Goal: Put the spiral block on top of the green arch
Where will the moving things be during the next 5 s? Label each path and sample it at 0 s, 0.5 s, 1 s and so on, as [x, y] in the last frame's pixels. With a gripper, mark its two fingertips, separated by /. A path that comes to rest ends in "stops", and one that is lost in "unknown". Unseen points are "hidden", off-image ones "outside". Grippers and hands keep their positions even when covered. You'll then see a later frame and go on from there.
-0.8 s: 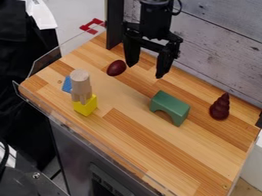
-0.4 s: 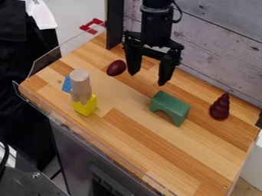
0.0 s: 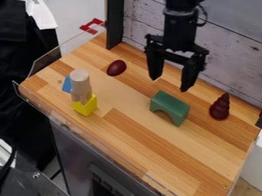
dark red spiral block: [220, 108] [220, 108] [220, 108] [220, 108] [220, 108] [220, 108] [219, 101] [217, 84] [216, 67] [200, 61] [174, 63]
black robot gripper: [154, 80]/[183, 91] [167, 83]/[197, 95] [180, 86]/[212, 99] [193, 89]/[226, 102] [200, 90]/[233, 103] [203, 91]/[236, 104] [204, 90]/[235, 101] [206, 75]/[232, 84] [208, 61]/[229, 67] [193, 56]/[212, 60] [167, 58]/[185, 61]

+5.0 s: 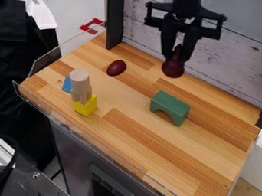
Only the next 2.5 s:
dark red spiral block: [174, 63] [176, 76] [178, 88] [181, 101] [178, 99] [175, 95]
black robot gripper: [167, 58]/[185, 61] [169, 70]/[186, 74] [171, 83]/[187, 86] [172, 96]/[188, 98] [170, 94]/[186, 97] [167, 90]/[183, 93]

